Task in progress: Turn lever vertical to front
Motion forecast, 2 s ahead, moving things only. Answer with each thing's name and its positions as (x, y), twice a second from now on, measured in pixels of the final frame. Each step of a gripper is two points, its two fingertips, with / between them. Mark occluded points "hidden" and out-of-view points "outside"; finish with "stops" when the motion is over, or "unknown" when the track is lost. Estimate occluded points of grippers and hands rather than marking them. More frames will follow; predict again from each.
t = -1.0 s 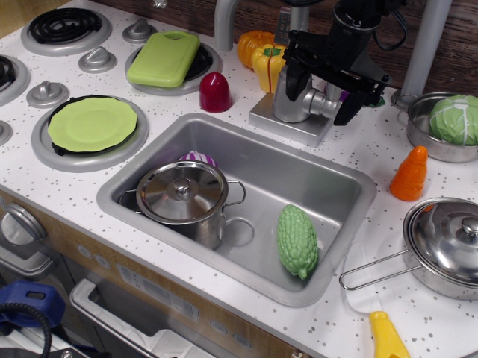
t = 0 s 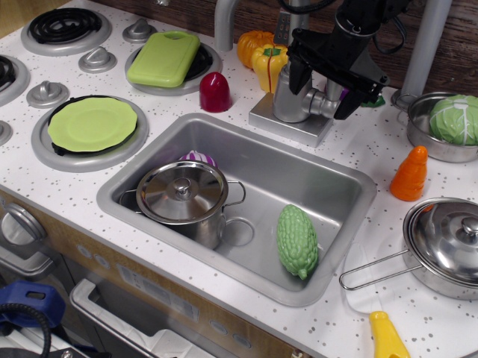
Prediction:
silver faucet lever: (334, 85) (334, 85) (334, 85) (330, 93) (323, 113)
black gripper: (295, 93)/(339, 119) (308, 85)/(344, 105) (321, 76)/(349, 91) (319, 85)/(345, 97) (305, 117)/(331, 128)

